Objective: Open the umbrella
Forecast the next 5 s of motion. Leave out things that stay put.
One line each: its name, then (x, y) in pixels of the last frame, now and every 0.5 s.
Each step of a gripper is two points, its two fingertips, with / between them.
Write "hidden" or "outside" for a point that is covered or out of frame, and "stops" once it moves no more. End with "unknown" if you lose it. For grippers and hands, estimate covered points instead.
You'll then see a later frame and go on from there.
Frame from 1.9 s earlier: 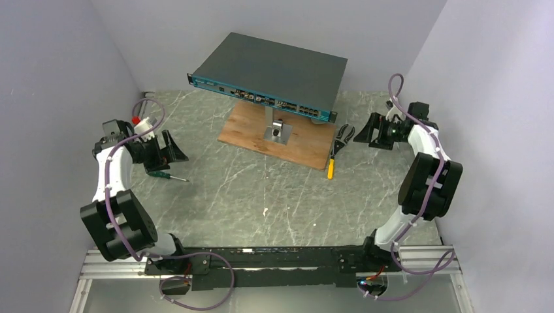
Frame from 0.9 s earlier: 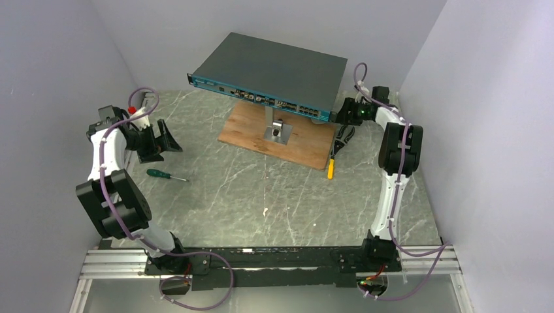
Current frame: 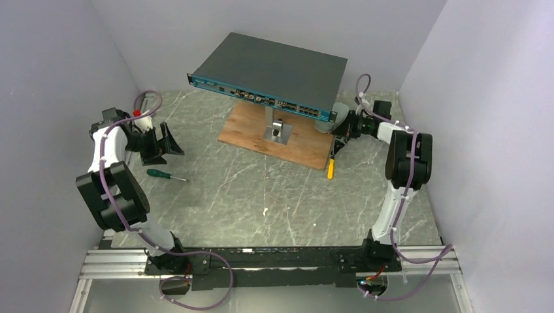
pale green umbrella case: (332, 118) (317, 142) (293, 172) (282, 185) stops
network switch on wooden stand: (272, 95) (272, 95) (272, 95) (272, 95) (272, 95) (272, 95) (272, 92) (276, 85) stops
robot's left gripper: (167, 161)/(184, 153) (166, 166)/(181, 157) (167, 172)/(183, 164) (167, 170)/(182, 163) (167, 168)/(183, 162) (167, 168)/(183, 163) (166, 168)/(183, 162) (165, 167)/(181, 161) (172, 170)/(191, 180) (221, 177)/(231, 196) (246, 183)/(250, 190)
robot's right gripper: (332, 133)/(332, 133) (311, 161)/(311, 161) (288, 192)/(288, 192) (260, 209)/(268, 196) (281, 171)/(283, 168) (295, 166)/(295, 166) (293, 162)/(293, 162) (297, 144)/(297, 144) (303, 151)/(310, 137) (297, 194)/(301, 172) (300, 197)/(303, 183)

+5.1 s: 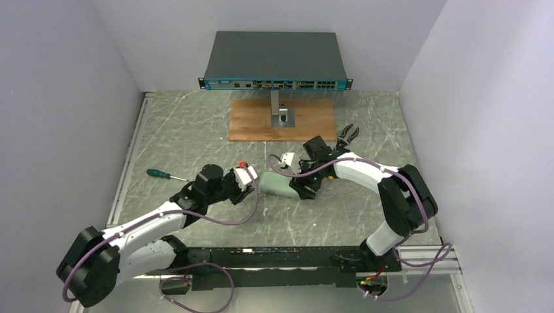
pale green umbrella case: (284, 185) (293, 187) (295, 187) (296, 187) (295, 188) (295, 188) (297, 187) (297, 187) (294, 184) stops
robot's left gripper: (250, 182)/(254, 189) (258, 184)/(262, 190) (266, 189)/(269, 197) (271, 186)/(273, 190) (268, 188)/(268, 188) (270, 187)/(270, 187) (263, 176)/(270, 192) (272, 165)/(274, 172) (269, 183)/(271, 187) (269, 185)/(273, 194) (269, 200)/(275, 216)
robot's right gripper: (302, 197)/(306, 183) (311, 199)/(315, 185) (311, 199)/(315, 186) (311, 200)/(316, 186) (314, 199)/(316, 185) (316, 193)/(312, 179) (319, 181)/(320, 158) (325, 176)/(328, 173) (312, 188)/(313, 187) (299, 171)/(304, 169) (296, 174)/(310, 174)

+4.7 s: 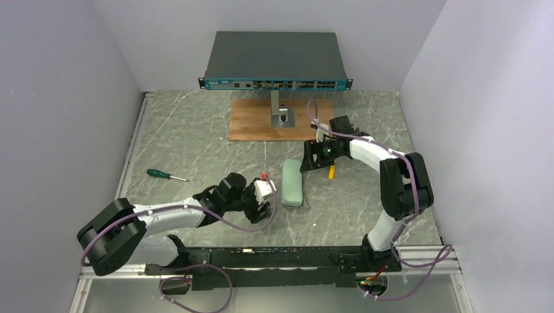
robot's left gripper: (266, 199)/(271, 213) (273, 201)/(278, 216) (284, 201)/(285, 205) (282, 200)/(282, 200) (273, 170)/(273, 170) (261, 165)/(267, 173) (272, 141)/(280, 152) (284, 146)/(291, 155) (262, 163)/(270, 172) (244, 182)/(255, 194) (256, 191)/(263, 199)
robot's right gripper: (300, 171)/(312, 168) (293, 177)/(306, 179) (293, 177)/(298, 179) (293, 178)/(297, 178) (292, 178)/(296, 178) (290, 176)/(297, 174) (297, 188)/(301, 181) (294, 207)/(296, 201) (312, 195)/(316, 189) (297, 179)/(308, 166) (286, 191)/(296, 177)

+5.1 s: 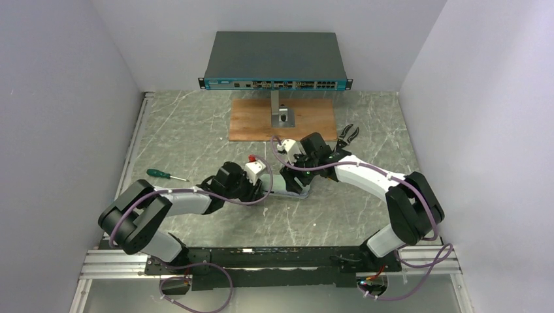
robot's left gripper: (258, 191)/(263, 196) (255, 191)/(255, 191) (257, 184)/(257, 184) (246, 169)/(254, 177) (258, 150)/(265, 160) (266, 166)/(272, 173) (263, 180)/(268, 186) (252, 185)/(261, 196) (256, 199)/(265, 210) (262, 200)/(269, 209) (266, 200)/(267, 201)
robot's right gripper: (287, 190)/(295, 177) (288, 190)/(294, 178) (290, 195)/(291, 183) (292, 193)/(289, 177) (301, 176)/(309, 165) (300, 202)/(307, 199) (299, 180)/(312, 175) (296, 179)/(311, 180) (283, 183)/(298, 188) (286, 187)/(290, 189) (289, 185)/(290, 186)

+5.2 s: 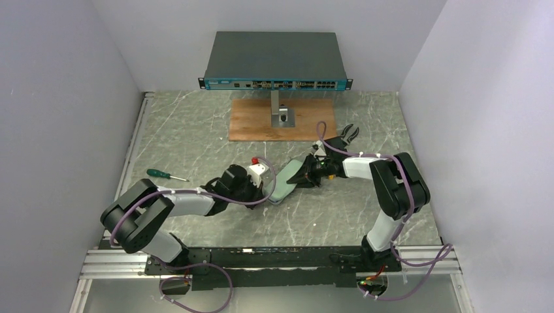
pale green umbrella case: (285, 181) (283, 181) (281, 182) (282, 187) (281, 190) (279, 189) (276, 189) (274, 189) (274, 189) (273, 188) (233, 176)
folded lavender umbrella: hidden hidden hidden hidden hidden hidden hidden (281, 189) (281, 189) (280, 188) (239, 175)
robot's left gripper: (264, 199)/(264, 199) (262, 194)/(262, 194) (266, 187)/(266, 187) (272, 170)/(272, 170) (248, 151)/(263, 167) (235, 154)/(251, 172) (236, 154)/(251, 174) (257, 176)/(266, 196) (274, 178)/(285, 194) (277, 177)/(289, 191) (259, 174)/(260, 174)
robot's right gripper: (290, 184)/(291, 185) (289, 183)/(291, 184) (288, 187)/(289, 187) (288, 191)/(290, 191) (287, 188)/(297, 192) (285, 184)/(293, 186) (260, 172)/(267, 172) (257, 165)/(269, 163) (290, 146)/(302, 145) (306, 142)/(321, 141) (312, 146)/(327, 145)

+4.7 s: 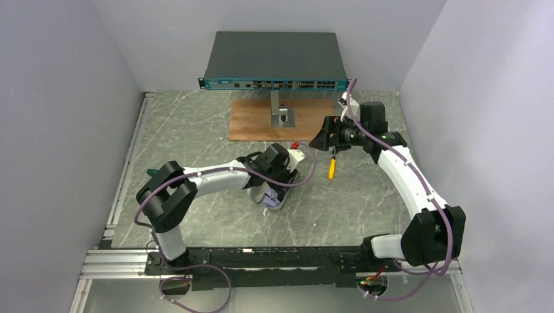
pale green umbrella case: (273, 187) (212, 170) (152, 154) (151, 151) (148, 150) (143, 149) stops
folded lavender umbrella: (280, 186) (218, 170) (157, 154) (149, 123) (163, 133) (214, 165) (261, 185) (261, 179) (267, 174) (272, 169) (272, 168)
green-handled screwdriver: (165, 176) hidden hidden (135, 173) stops
robot's left gripper: (278, 179)/(284, 186) (239, 170)/(239, 170) (170, 149)/(170, 150) (155, 117)/(155, 117) (156, 116)/(157, 116) (228, 172)/(228, 173) (261, 182)/(261, 182) (266, 171)/(265, 177) (224, 144)/(232, 171) (234, 160)/(236, 185) (229, 169)/(229, 169)
robot's right gripper: (310, 144)/(325, 143) (311, 148)/(326, 147) (312, 148)/(327, 147) (312, 147)/(327, 147) (311, 145)/(324, 142) (291, 181)/(297, 161) (275, 194)/(273, 163) (272, 179)/(271, 175) (279, 170)/(280, 165) (282, 174)/(283, 169) (288, 172)/(289, 168)

